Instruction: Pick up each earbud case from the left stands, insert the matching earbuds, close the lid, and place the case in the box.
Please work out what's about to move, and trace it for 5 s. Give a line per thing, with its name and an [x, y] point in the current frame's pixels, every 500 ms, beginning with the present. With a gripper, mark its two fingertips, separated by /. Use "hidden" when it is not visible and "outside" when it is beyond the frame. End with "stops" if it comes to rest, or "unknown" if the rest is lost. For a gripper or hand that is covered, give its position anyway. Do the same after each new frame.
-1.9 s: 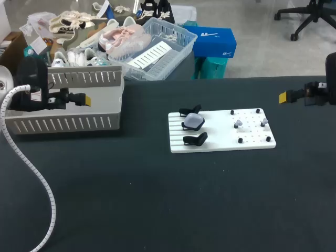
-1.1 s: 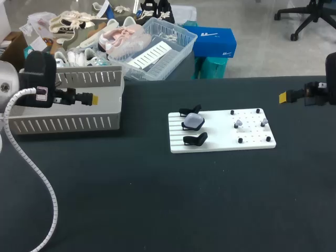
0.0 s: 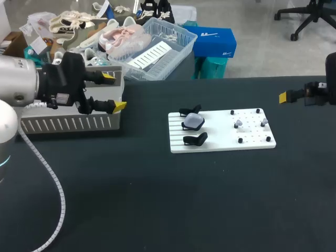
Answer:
robot's left gripper: [113, 82]/[123, 106] [132, 88]/[140, 111] [156, 99]/[160, 125] [171, 102]/[174, 127] [180, 105]/[185, 127] [184, 107]/[188, 128] [184, 109]/[188, 128] [186, 111]/[189, 126] [186, 114]/[189, 128] [187, 118]/[189, 127] [187, 118]/[190, 126]

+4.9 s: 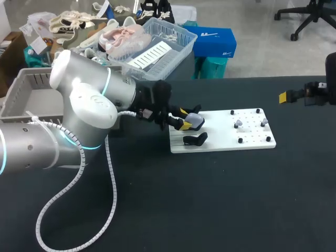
lavender earbud case: [193, 121] [193, 121] [193, 120] [191, 118] [191, 111] [200, 106] [214, 104] [222, 106] [225, 108] stops
robot's left gripper: [187, 118]/[190, 127] [188, 119]/[190, 127] [189, 120]/[190, 125] [188, 118]/[189, 123] [186, 111]/[187, 117] [190, 101]/[192, 107] [207, 103]/[209, 110] [218, 103]/[220, 110] [219, 108]/[221, 115] [220, 108]/[222, 116] [220, 111]/[222, 119]
robot's right gripper: [282, 100]/[305, 102] [282, 100]/[305, 102] [282, 100]/[305, 102] [282, 100]/[305, 102] [282, 100]/[305, 102] [271, 107]/[293, 104] [247, 113]/[267, 107] [236, 118]/[255, 110] [235, 115]/[254, 108] [232, 114]/[250, 107] [232, 109]/[249, 102]

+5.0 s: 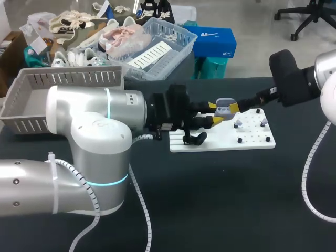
lavender earbud case: [225, 109] [221, 108] [216, 110] [218, 107] stops
robot's left gripper: [220, 111]/[222, 119] [217, 108]/[219, 116] [211, 112]/[213, 120] [213, 109]/[215, 117] stops
robot's right gripper: [232, 109]/[249, 102] [246, 111]/[265, 103] [257, 123]/[278, 117] [255, 125]/[278, 119] [256, 126]/[279, 121] [265, 134]/[288, 127] [271, 126]/[293, 115] [268, 125]/[287, 115] [267, 126]/[279, 120] [264, 127]/[276, 121] [264, 128]/[275, 122]

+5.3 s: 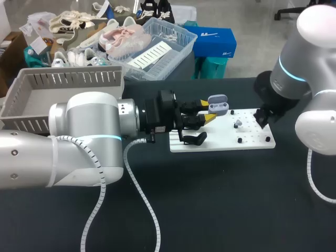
robot's right gripper: [262, 126]/[272, 121] [261, 125]/[269, 121] [262, 125]/[271, 121] [264, 126]/[270, 123] [265, 125]/[269, 123] [264, 123]/[268, 121] [266, 120]/[270, 118] [271, 122]/[275, 120] [271, 130]/[276, 128] [269, 141]/[274, 142] [260, 136]/[265, 138]

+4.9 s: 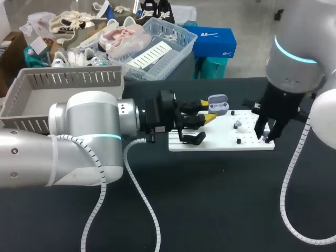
lavender earbud: [265, 135] [252, 116] [237, 98] [225, 99] [222, 103] stops
robot's right gripper: [265, 139]/[270, 140] [251, 122]/[257, 123] [236, 101]/[242, 102] [225, 101]/[230, 102] [221, 103]/[227, 104] stops

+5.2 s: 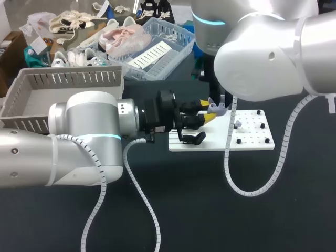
robot's right gripper: [222, 104]/[227, 105] [223, 105]/[228, 106] [223, 103]/[229, 104] [223, 105]/[229, 106] [222, 107]/[227, 108] [216, 106]/[232, 110] [229, 116]/[249, 121] [250, 127]/[274, 134] [250, 122]/[269, 128] [242, 125]/[257, 129] [238, 126]/[252, 131]

